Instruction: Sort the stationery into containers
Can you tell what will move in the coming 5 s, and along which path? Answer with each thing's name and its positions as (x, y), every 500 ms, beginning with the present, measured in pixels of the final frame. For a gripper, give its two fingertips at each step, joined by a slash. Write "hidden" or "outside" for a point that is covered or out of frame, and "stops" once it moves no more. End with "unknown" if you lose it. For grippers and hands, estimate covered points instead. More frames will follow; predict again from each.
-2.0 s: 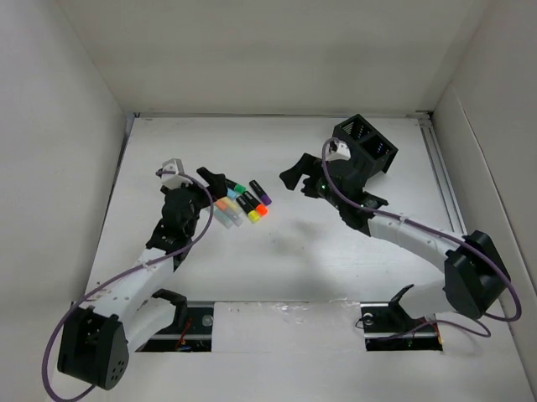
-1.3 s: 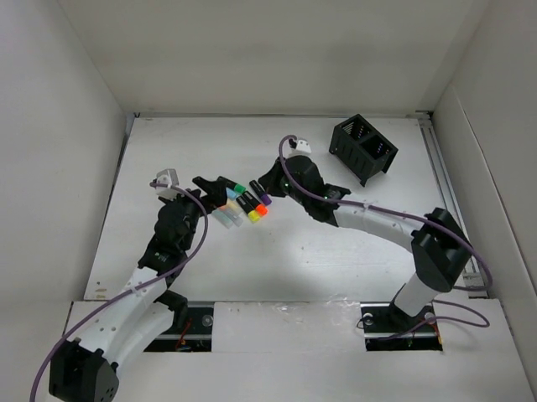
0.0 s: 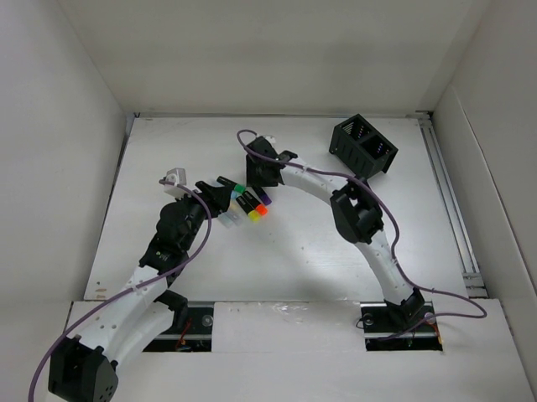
black highlighter with purple cap: (260, 193) (263, 193) (273, 191) (289, 174) (334, 125) (363, 110) hidden hidden hidden hidden hidden
left gripper: (198, 183)/(231, 188) (198, 183)/(231, 188) (198, 183)/(231, 188) (201, 182)/(234, 188) (205, 182)/(238, 190) (209, 181)/(240, 191) (210, 180)/(241, 191) (210, 180)/(242, 191) (210, 180)/(242, 191) (201, 180)/(235, 187) (199, 180)/(233, 187)
right gripper: (248, 185)/(264, 186) (256, 184)/(267, 184) (268, 181)/(278, 181) (286, 163)/(295, 165) (335, 116)/(343, 120) (358, 110)/(366, 115) (347, 124)/(355, 127) (343, 126)/(352, 130) (333, 127)/(348, 134) (282, 141)/(294, 146) (245, 191)/(259, 193)

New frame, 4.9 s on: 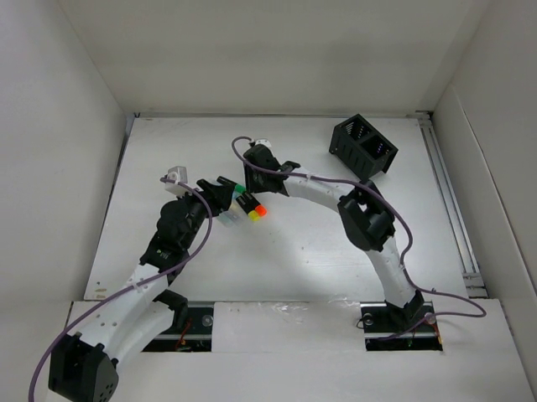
black highlighter with orange cap: (254, 203) (254, 203) (256, 204) (259, 204) (289, 170) (351, 118) hidden hidden hidden hidden hidden
left gripper: (199, 180)/(233, 187) (201, 180)/(234, 187) (201, 180)/(234, 187) (201, 180)/(235, 187) (202, 180)/(236, 187) (208, 181)/(240, 190) (210, 179)/(242, 190) (209, 178)/(243, 189) (204, 180)/(239, 187) (185, 186)/(224, 184) (185, 187)/(223, 185)
right gripper: (246, 190)/(259, 193) (243, 193)/(257, 193) (245, 194)/(256, 193) (251, 195)/(262, 194) (284, 159)/(295, 161) (347, 111)/(356, 115) (351, 117)/(360, 121) (339, 126)/(350, 131) (319, 134)/(333, 140) (253, 184)/(266, 186) (238, 197)/(251, 197)

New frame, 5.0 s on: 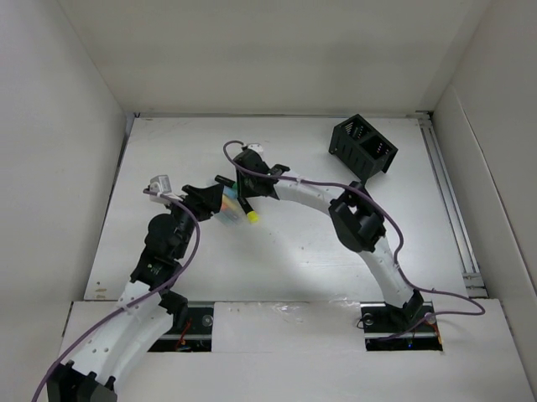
black highlighter with yellow cap: (248, 209) (248, 209) (248, 210) (248, 212) (248, 212) (262, 213) (307, 172) (361, 115) hidden hidden hidden
left gripper: (185, 187)/(223, 185) (187, 186)/(225, 186) (190, 185)/(227, 187) (190, 185)/(228, 187) stops
right gripper: (238, 197)/(251, 197) (237, 198)/(250, 199) (236, 200)/(250, 200) (235, 202)/(249, 202) (237, 203)/(249, 201) (253, 203)/(264, 202) (300, 164)/(310, 165) (357, 110)/(366, 114) (352, 124)/(361, 128) (340, 128)/(353, 134) (309, 126)/(321, 134)

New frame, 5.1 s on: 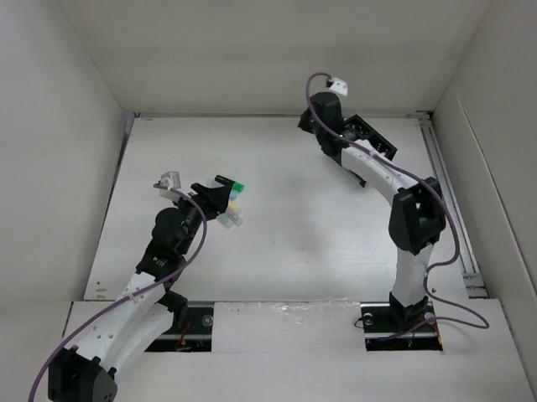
black highlighter with green cap: (230, 183) (230, 183) (230, 182) (234, 182) (256, 184) (257, 184) (257, 184) (263, 187) (275, 193) stops
right gripper: (299, 126)/(311, 133) (239, 168)/(252, 170) (231, 179)/(243, 178) (236, 183)/(246, 182) (261, 183)/(271, 183) (244, 169)/(259, 168) (236, 186)/(251, 184) (248, 190)/(264, 190) (259, 188)/(272, 188) (256, 186)/(270, 185) (250, 197)/(264, 195)

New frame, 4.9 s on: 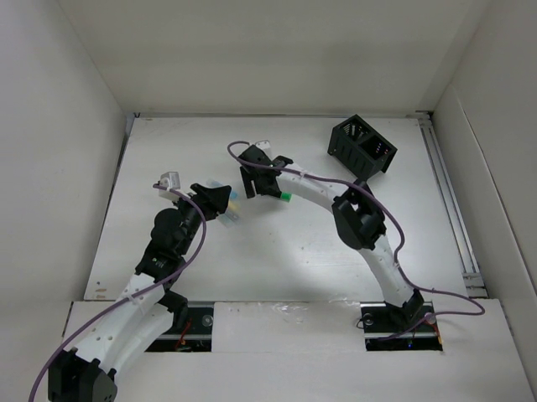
black highlighter with green cap: (275, 193) (277, 193) (280, 195) (284, 193) (297, 173) (332, 129) (362, 106) hidden hidden hidden hidden
left gripper: (193, 185)/(231, 187) (193, 185)/(231, 187) (193, 185)/(231, 187) (193, 185)/(231, 187) (194, 185)/(231, 187) (196, 184)/(232, 188) (198, 183)/(233, 188) (199, 183)/(233, 188) (198, 183)/(232, 188) (204, 189)/(227, 200) (209, 200)/(227, 211)
right gripper: (249, 198)/(263, 195) (254, 195)/(267, 192) (264, 188)/(275, 186) (272, 182)/(283, 181) (290, 160)/(299, 160) (332, 116)/(340, 121) (361, 102)/(368, 109) (352, 121)/(361, 126) (346, 112)/(356, 122) (309, 157)/(321, 168) (292, 179)/(305, 189)

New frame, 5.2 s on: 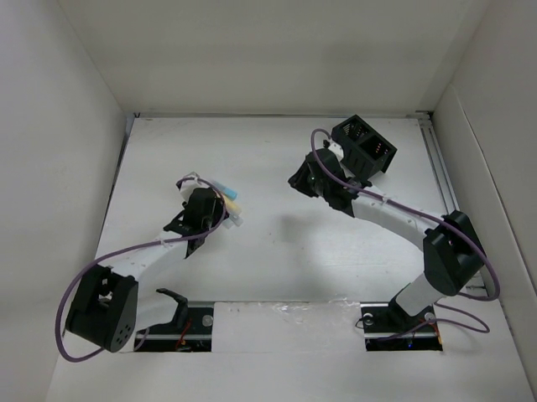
pastel green highlighter: (221, 216) (221, 216) hidden hidden hidden (232, 195) (257, 198) (270, 206) (268, 199) (301, 178) (337, 156)
pastel yellow highlighter: (229, 203) (229, 203) (231, 203) (233, 200) (238, 195) stops
left gripper: (211, 205)/(228, 215) (214, 215)/(230, 220) (218, 217)/(234, 223) (222, 217)/(235, 222) (224, 215)/(234, 219) (227, 207)/(238, 211) (250, 211)/(258, 215) (264, 219)/(270, 223) (262, 211)/(269, 216) (255, 202)/(265, 210) (247, 192)/(261, 204)
right gripper: (289, 182)/(302, 192) (287, 183)/(301, 193) (285, 184)/(300, 194) (284, 186)/(300, 195) (280, 188)/(296, 196) (267, 190)/(286, 198) (261, 193)/(282, 200) (259, 200)/(279, 205) (261, 199)/(272, 203) (299, 175)/(307, 180) (341, 149)/(346, 155)

